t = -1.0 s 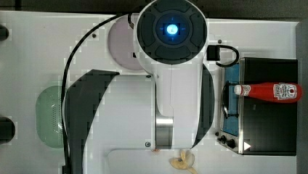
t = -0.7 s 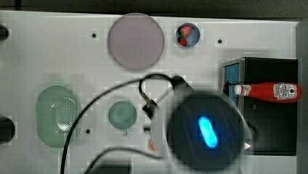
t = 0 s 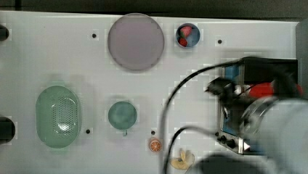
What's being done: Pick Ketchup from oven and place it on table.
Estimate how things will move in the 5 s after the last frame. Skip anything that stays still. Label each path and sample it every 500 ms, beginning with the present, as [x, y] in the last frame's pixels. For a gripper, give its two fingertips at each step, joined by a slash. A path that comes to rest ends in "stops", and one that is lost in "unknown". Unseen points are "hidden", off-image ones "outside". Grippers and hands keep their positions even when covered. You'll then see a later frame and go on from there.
red ketchup bottle: [271, 92] [271, 92] [271, 92] [271, 92] [272, 90] [274, 86] [278, 79] [216, 59] [156, 73] [151, 100] [160, 108]
gripper: [236, 123]/[218, 90] [273, 118]/[266, 89] [292, 111]/[288, 83] [284, 106]/[285, 81] [277, 102]/[277, 83] [280, 106]/[281, 89] [292, 99]/[290, 77] [238, 65]/[228, 39] [160, 71]/[145, 56] [158, 99]/[146, 88] [171, 105]/[161, 94]

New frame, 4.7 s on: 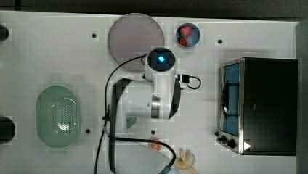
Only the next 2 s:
gripper: [165, 98]/[155, 86] [175, 110]/[163, 95] [169, 110]/[155, 94] [182, 61]/[158, 33] [212, 91]/[182, 55]

